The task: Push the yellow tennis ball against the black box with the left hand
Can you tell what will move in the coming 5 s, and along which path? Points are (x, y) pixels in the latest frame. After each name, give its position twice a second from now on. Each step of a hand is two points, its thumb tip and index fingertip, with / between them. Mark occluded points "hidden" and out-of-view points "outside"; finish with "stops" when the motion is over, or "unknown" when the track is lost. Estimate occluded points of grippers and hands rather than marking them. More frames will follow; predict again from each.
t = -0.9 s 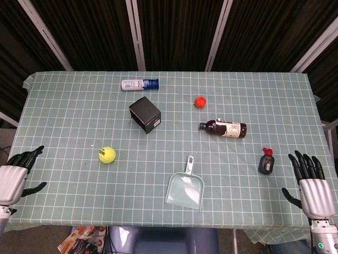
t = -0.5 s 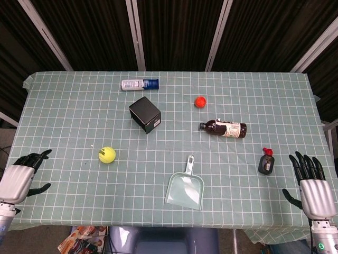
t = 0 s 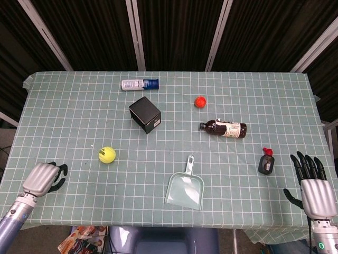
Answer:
yellow tennis ball: (107, 155) (107, 155) (107, 155) (108, 153) (109, 147) (108, 146) (113, 145) (121, 143) (132, 137) (137, 132) (139, 128)
left robot hand: (64, 179)/(66, 174) (82, 180)/(84, 176) (92, 175)/(93, 171) (99, 174)/(100, 168) (99, 167)/(100, 162) (96, 164)/(97, 159) (101, 162)/(102, 156) (109, 162)/(112, 154) (119, 159)/(124, 146) (125, 154)/(132, 139) (128, 151)/(135, 136)
right robot hand: (285, 189)/(292, 155) (286, 190)/(294, 155) (287, 190)/(295, 156) (288, 190)/(296, 156) (288, 191)/(297, 156) (289, 191)/(297, 157) (289, 192)/(298, 157) (291, 193)/(300, 158) (293, 194)/(304, 159) (293, 196)/(303, 162) (292, 199)/(301, 164)

